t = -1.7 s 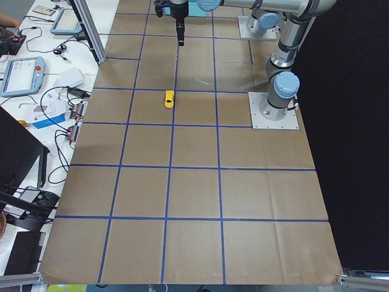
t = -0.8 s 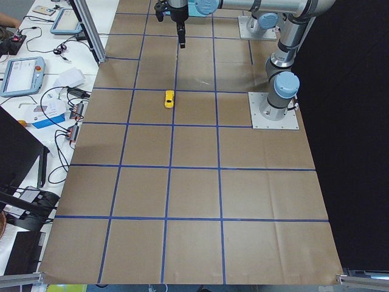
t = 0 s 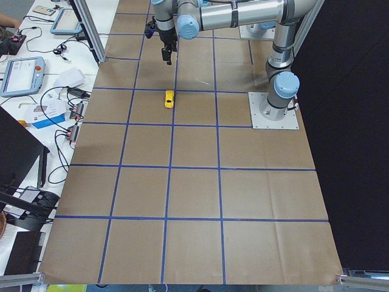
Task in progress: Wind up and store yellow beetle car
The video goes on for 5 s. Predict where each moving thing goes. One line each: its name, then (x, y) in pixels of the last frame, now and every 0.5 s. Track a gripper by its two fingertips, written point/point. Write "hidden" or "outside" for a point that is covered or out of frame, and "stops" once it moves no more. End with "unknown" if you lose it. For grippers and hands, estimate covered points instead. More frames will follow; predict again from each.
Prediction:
robot's left gripper: (170, 65)/(175, 53) (164, 77)/(174, 68) (163, 86)/(177, 80) (164, 90)/(179, 89) (164, 94)/(179, 95) (163, 96)/(177, 97) (163, 96)/(177, 96) (164, 96)/(176, 96) (165, 97)/(172, 97) (165, 93)/(171, 93) (164, 94)/(171, 94)

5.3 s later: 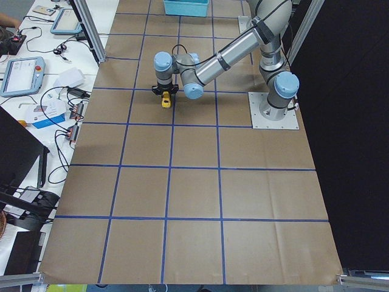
yellow beetle toy car: (166, 99) (166, 100) (166, 102) (167, 103) (167, 105) (167, 106) (166, 108) (166, 109) (166, 111) (166, 113) (167, 115)
robot's left gripper: (163, 97)/(170, 96) (164, 98)/(170, 98) (164, 99)/(171, 98) (164, 102)/(171, 101) (164, 103)/(171, 102) (164, 104)/(171, 103) (164, 105)/(170, 104) (163, 106)/(170, 105) (163, 108)/(170, 107) (164, 110)/(171, 110) (164, 112)/(172, 112)

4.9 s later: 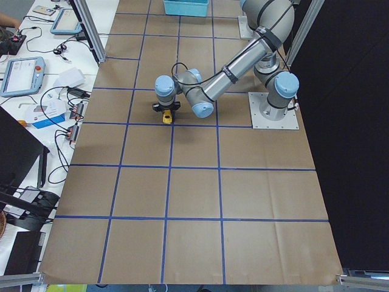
yellow beetle toy car: (167, 114) (167, 116) (168, 118) (168, 118) (168, 120) (168, 121) (169, 122) (170, 123) stops
robot's left gripper: (164, 112)/(172, 112) (165, 115)/(172, 114) (165, 116)/(172, 115) (165, 116)/(172, 115) (165, 117)/(172, 116) (166, 118)/(173, 118) (166, 120)/(173, 119) (166, 120)/(174, 119) stops

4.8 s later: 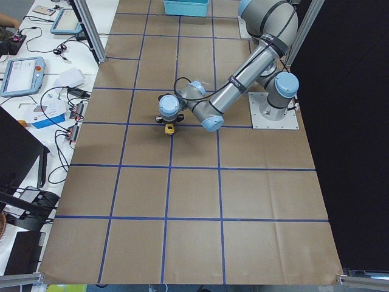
yellow beetle toy car: (170, 125) (170, 127) (170, 129) (171, 131) (172, 134) (173, 136) (174, 138) (175, 140) stops
robot's left gripper: (167, 122)/(174, 121) (167, 124)/(174, 123) (168, 126)/(175, 125) (168, 128)/(175, 127) (169, 130)/(176, 130) (170, 133)/(177, 132) (171, 134)/(178, 133) (172, 136)/(180, 136) (173, 138)/(181, 138) (174, 140)/(181, 140) (174, 141)/(182, 141)

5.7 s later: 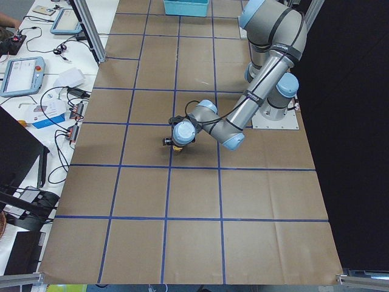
yellow beetle toy car: (177, 141) (178, 126) (178, 111) (178, 94) (177, 76) (177, 66) (177, 61) hidden hidden (177, 61) (177, 61)
robot's left gripper: (170, 143)/(186, 141) (169, 143)/(186, 141) (168, 143)/(185, 141) (168, 143)/(185, 141) (168, 143)/(185, 141) (168, 143)/(185, 140) (166, 141)/(183, 138) (163, 118)/(180, 114) (166, 92)/(181, 85) (169, 79)/(182, 71) (174, 69)/(184, 58)
robot's right gripper: outside outside outside outside outside outside outside outside (185, 3)/outside (188, 21)/(181, 13) (189, 38)/(178, 32)

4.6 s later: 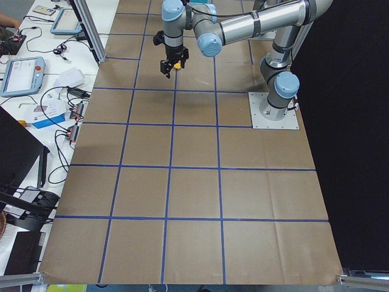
yellow beetle toy car: (177, 61) (177, 61) (177, 61) (177, 61) (178, 61) (179, 60) (175, 41) (172, 26) hidden hidden hidden
robot's left gripper: (169, 77)/(182, 68) (177, 67)/(185, 55) (186, 61)/(188, 48) (191, 53)/(191, 41) stops
robot's right gripper: (190, 26)/(182, 19) (188, 39)/(176, 35) (184, 45)/(170, 44) (183, 53)/(170, 54) (183, 58)/(172, 59) (182, 60)/(175, 61) (181, 48)/(174, 48) (176, 18)/(169, 17) outside outside outside

